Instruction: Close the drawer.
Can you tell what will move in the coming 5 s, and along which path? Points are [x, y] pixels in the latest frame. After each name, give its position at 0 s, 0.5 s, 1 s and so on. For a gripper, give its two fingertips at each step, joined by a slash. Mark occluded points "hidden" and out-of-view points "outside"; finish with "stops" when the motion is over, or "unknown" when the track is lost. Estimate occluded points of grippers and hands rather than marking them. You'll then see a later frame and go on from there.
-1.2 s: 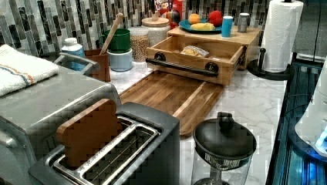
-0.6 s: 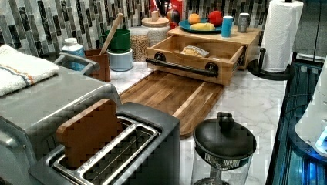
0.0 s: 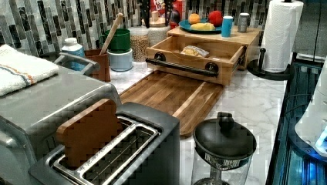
wooden drawer with black handle: [196, 58] [196, 58] [196, 58] [196, 58] [196, 58] [196, 58] [197, 57] [200, 55] [204, 52] [209, 48] [210, 47]
black robot gripper: [148, 28]/[167, 26] [159, 43]/[176, 38] [156, 52]/[166, 47] [153, 62]/[157, 55] [157, 75]/[159, 71] [167, 80]/[168, 76] [177, 77]/[178, 74] [182, 72]/[183, 70] [185, 67]/[186, 64] [189, 59]/[190, 57] [191, 57]/[192, 55]

